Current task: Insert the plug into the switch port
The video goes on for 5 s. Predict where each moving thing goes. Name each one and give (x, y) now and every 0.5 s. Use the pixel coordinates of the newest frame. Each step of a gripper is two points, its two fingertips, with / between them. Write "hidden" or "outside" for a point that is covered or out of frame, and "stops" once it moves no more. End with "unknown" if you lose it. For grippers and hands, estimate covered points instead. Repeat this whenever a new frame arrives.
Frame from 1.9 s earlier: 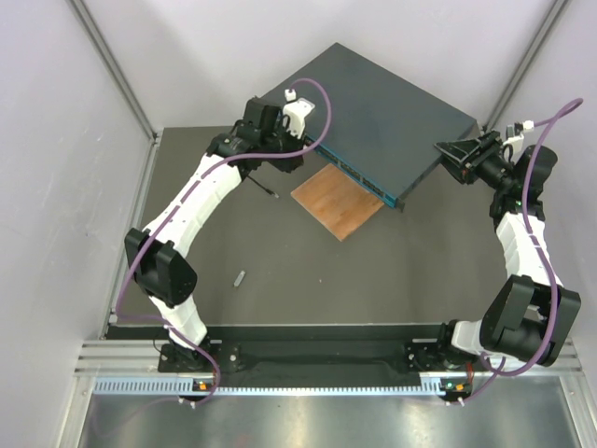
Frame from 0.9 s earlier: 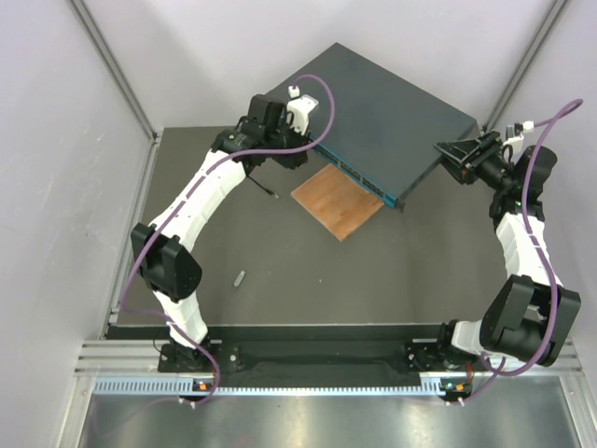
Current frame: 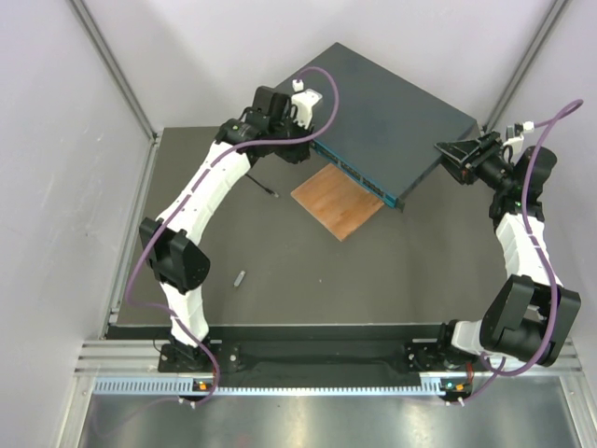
robot's left gripper: (306, 154)/(309, 156) (299, 150)/(311, 158) (290, 170)/(292, 172) (300, 157)/(300, 157) (306, 151)/(306, 151) (308, 150)/(308, 150) (309, 151)/(309, 151) (277, 188)/(288, 197) (239, 258)/(249, 271) (237, 272)/(244, 279) (238, 274)/(243, 278)
robot's right gripper: (436, 146)/(437, 156) (436, 146)/(437, 156) (436, 146)/(437, 156) (436, 146)/(437, 156) (436, 146)/(437, 156) (436, 146)/(437, 156) (436, 145)/(437, 155) (436, 145)/(438, 159) (437, 158)/(447, 173) (444, 159)/(462, 168) (446, 156)/(466, 163)

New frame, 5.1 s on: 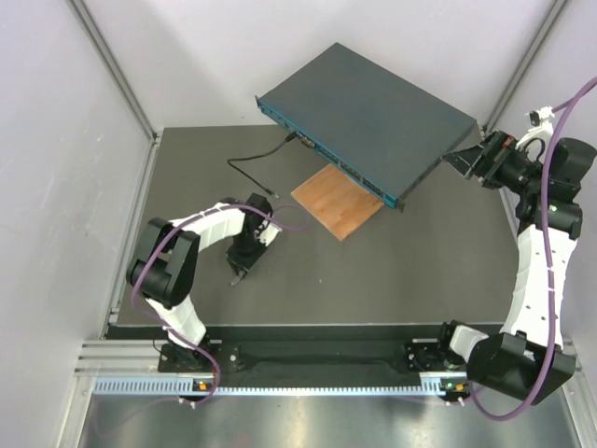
small silver plug module: (238, 278) (266, 232) (277, 180) (282, 168) (283, 168) (297, 184) (309, 204) (306, 225) (305, 228) (303, 232) (303, 234)
robot's left gripper: (240, 275)/(242, 277) (268, 225)/(271, 226) (275, 167)/(277, 166) (278, 158)/(279, 156) (279, 163)/(281, 161) (256, 161)/(269, 158) (269, 196)/(274, 219) (298, 222)/(296, 236) (298, 220)/(295, 234) (299, 220)/(296, 233) (302, 226)/(300, 234)
robot's right gripper: (446, 155)/(466, 162) (449, 138)/(470, 138) (349, 150)/(364, 133) (279, 182)/(289, 163) (280, 176)/(290, 162) (294, 175)/(294, 175) (313, 219)/(313, 219) (309, 234)/(309, 234) (309, 235)/(309, 235) (307, 240)/(307, 240) (306, 241)/(306, 241)

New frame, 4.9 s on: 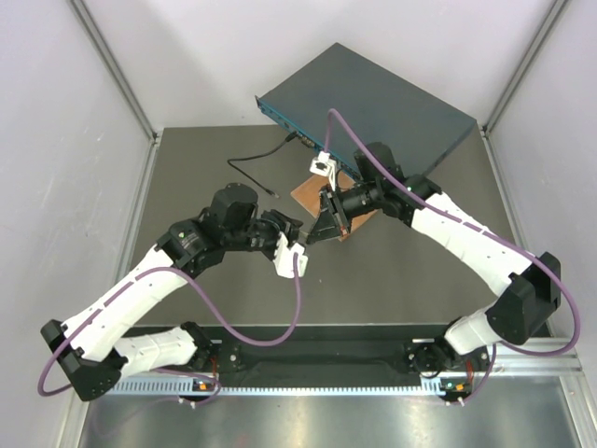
small silver plug module: (303, 233) (303, 237) (301, 230) (302, 190) hidden (302, 171) (305, 163) (308, 155) (309, 152) (309, 151) hidden
robot's left gripper: (302, 225)/(300, 234) (302, 232)/(300, 237) (292, 234)/(294, 239) (294, 199)/(298, 202) (291, 191)/(295, 194) (295, 179)/(299, 181) (303, 169)/(307, 171) (299, 165)/(303, 167) stops
robot's right gripper: (306, 241)/(306, 241) (305, 243)/(308, 234) (337, 179)/(351, 160) (435, 164)/(458, 170) (427, 161)/(436, 176) (428, 155)/(430, 163) stops

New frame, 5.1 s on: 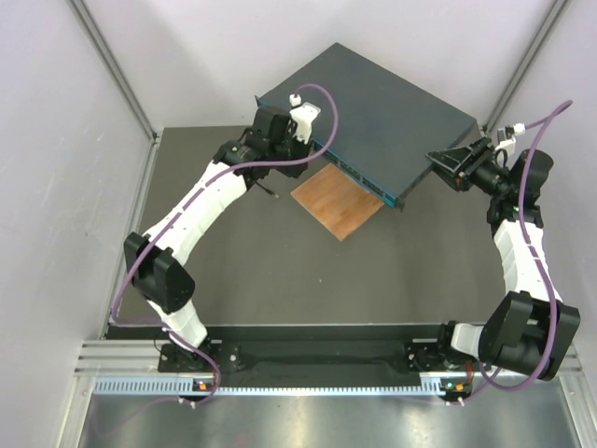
robot's left gripper: (302, 164)/(305, 166) (302, 163)/(305, 165) (300, 163)/(304, 165) (301, 162)/(304, 164) (303, 158)/(306, 160) (307, 156)/(311, 158) (303, 156)/(315, 163) (284, 170)/(288, 172) (299, 160)/(299, 160) (307, 152)/(307, 152) (311, 152)/(311, 152)

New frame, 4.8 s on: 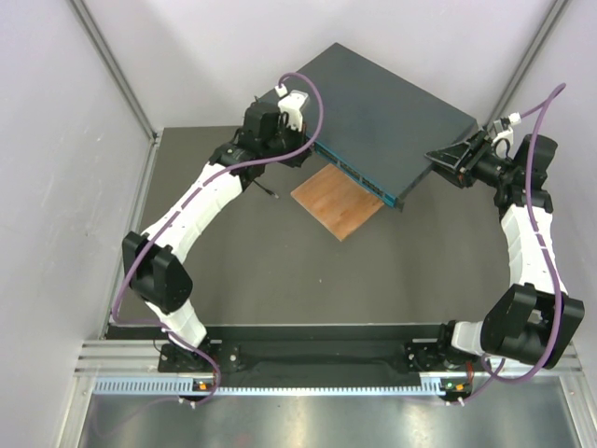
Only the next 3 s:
robot's left gripper: (311, 152)/(311, 152) (314, 154)/(314, 154) (316, 155)/(316, 155) (314, 156)/(314, 156) (273, 158)/(276, 159) (225, 175)/(252, 177) (204, 193)/(232, 188)
robot's right gripper: (426, 156)/(429, 164) (426, 156)/(429, 164) (426, 155)/(429, 164) (426, 156)/(430, 164) (427, 156)/(431, 164) (437, 160)/(452, 170) (450, 187)/(477, 185)

